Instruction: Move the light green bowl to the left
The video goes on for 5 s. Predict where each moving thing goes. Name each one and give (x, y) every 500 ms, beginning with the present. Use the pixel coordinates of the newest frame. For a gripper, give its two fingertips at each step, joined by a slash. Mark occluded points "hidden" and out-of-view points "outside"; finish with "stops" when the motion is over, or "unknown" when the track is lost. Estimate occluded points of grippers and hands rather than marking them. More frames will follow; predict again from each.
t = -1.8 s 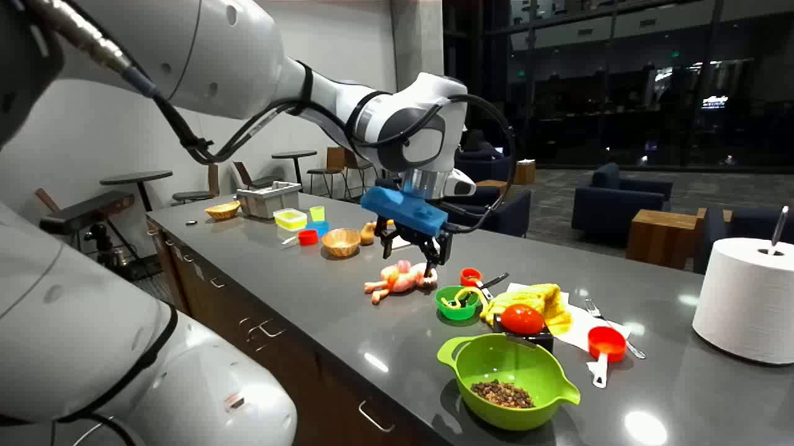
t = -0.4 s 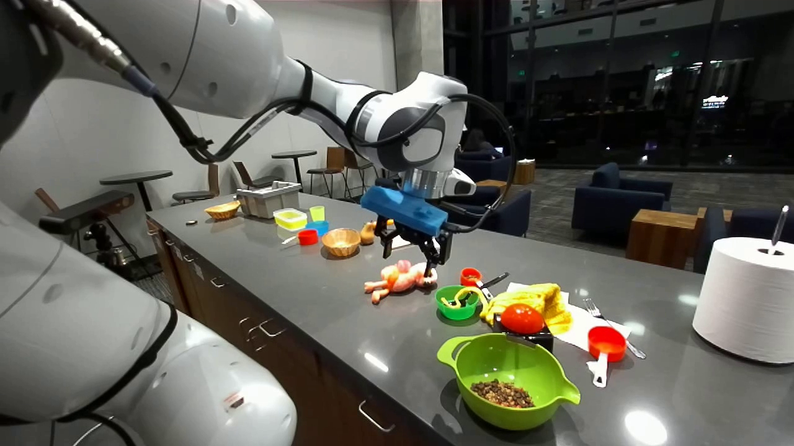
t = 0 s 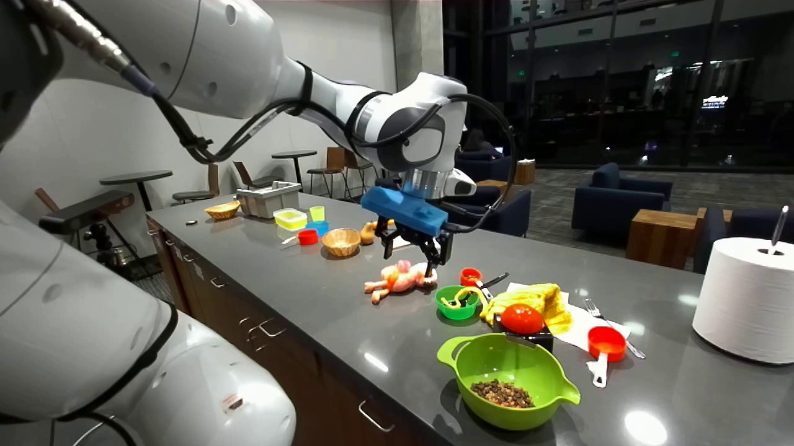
gripper: (427, 276)/(390, 259) (450, 288)/(413, 273) (455, 307)/(419, 291) (455, 311)/(420, 295) (462, 322)/(428, 302) (482, 327)/(448, 307) (499, 342)/(466, 322) (507, 353)/(474, 332) (511, 359)/(480, 337) (499, 359)/(487, 350) (494, 358)/(487, 353)

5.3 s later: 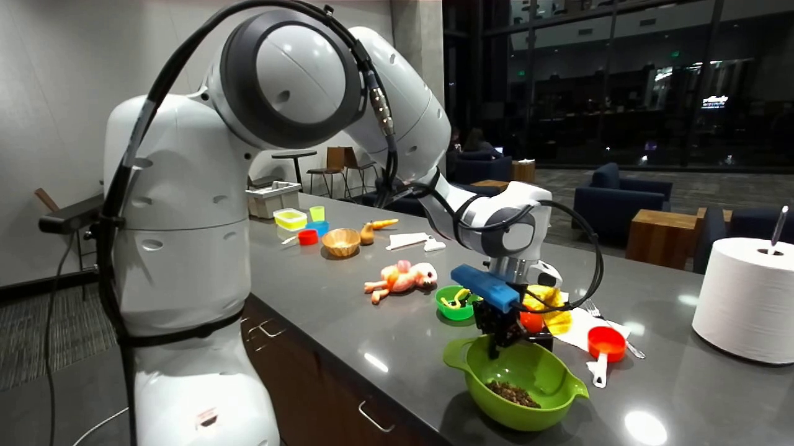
light green bowl: (517, 382) (517, 382) (517, 369) (509, 346) (487, 319) (453, 310) (419, 302) (397, 299) (390, 302) stops
gripper: (493, 357)/(487, 353) (493, 355)/(489, 351) (486, 341)/(484, 340) (484, 329)/(482, 327) (453, 291)/(451, 290) (409, 282)/(406, 282) (378, 287)/(376, 287) (362, 294)/(359, 294) (355, 298)/(353, 298) stops

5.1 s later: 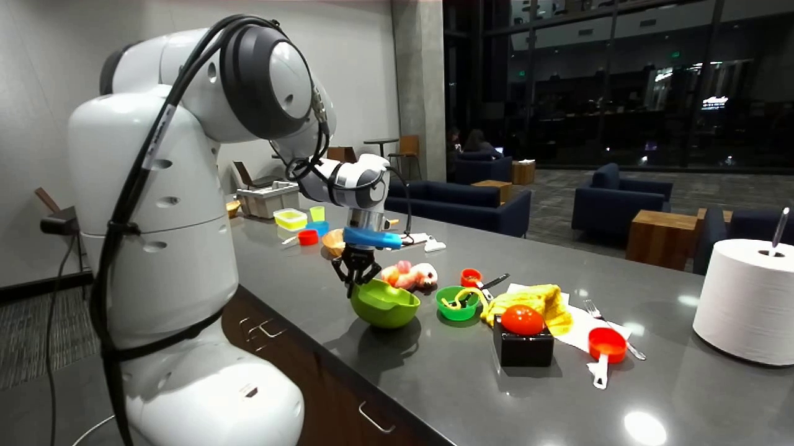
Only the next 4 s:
gripper: (352, 297)/(350, 297) (355, 296)/(353, 295) (364, 291)/(349, 288) (376, 284)/(346, 278) (384, 281)/(352, 275) (424, 271)/(392, 268) (472, 274)/(437, 275) (494, 266)/(460, 261) (504, 253)/(470, 247)

